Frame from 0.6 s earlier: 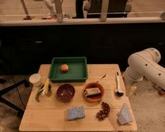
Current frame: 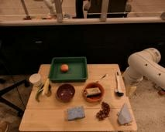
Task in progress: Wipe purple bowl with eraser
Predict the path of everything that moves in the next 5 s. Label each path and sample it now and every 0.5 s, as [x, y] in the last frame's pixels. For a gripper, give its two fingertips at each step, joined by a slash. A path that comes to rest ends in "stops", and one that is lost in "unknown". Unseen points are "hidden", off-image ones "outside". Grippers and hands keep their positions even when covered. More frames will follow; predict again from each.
robot's right gripper: [127, 96]/[122, 77] [127, 96]/[122, 77] [127, 96]/[122, 78] [126, 97]/[120, 79] [125, 99]/[116, 81] [123, 100]/[112, 83] [120, 101]/[107, 84] [117, 101]/[103, 86] [113, 100]/[98, 87] [109, 101]/[95, 88] [107, 101]/[92, 89]

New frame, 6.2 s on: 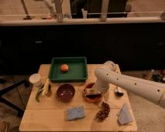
wooden block eraser: [93, 93] [93, 93] [93, 93] [93, 93] [93, 93] [93, 93] [94, 93] [92, 93] [90, 93] [87, 92] [85, 92]
robot's right gripper: [105, 100]/[91, 90] [104, 98]/[92, 86] [102, 97]/[91, 84] [98, 97]/[89, 83] [96, 98]/[89, 83] [97, 99]/[90, 84] [97, 99]/[90, 85] [95, 96]/[92, 90] [94, 93]/[93, 92] [94, 93]/[93, 92] [94, 92]/[94, 91]

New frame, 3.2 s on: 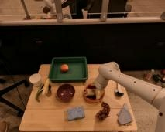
wooden block eraser: [94, 93] [91, 93] [89, 93] [86, 92] [84, 92] [81, 91] [79, 91] [76, 90] [74, 90] [71, 90] [69, 89]
robot's right gripper: [96, 98]/[91, 87] [94, 94]/[93, 91] [94, 93]/[93, 92] [93, 93]/[93, 92] [95, 92]/[94, 91] [92, 89]/[92, 89] [88, 88]/[87, 87] [81, 88]/[81, 87] [76, 88]/[76, 87] [71, 88]/[71, 87] [69, 88]/[69, 87]

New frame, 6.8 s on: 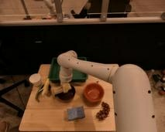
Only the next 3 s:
wooden block eraser: [62, 90] [65, 92] [68, 92] [66, 89] [64, 90] [67, 91] [70, 91]
robot's right gripper: [63, 90]/[63, 89] [65, 93]/[65, 92] [70, 92]/[69, 91] [66, 89]/[66, 88] [64, 91]/[63, 90] [69, 92]/[68, 92] [72, 91]/[71, 91]

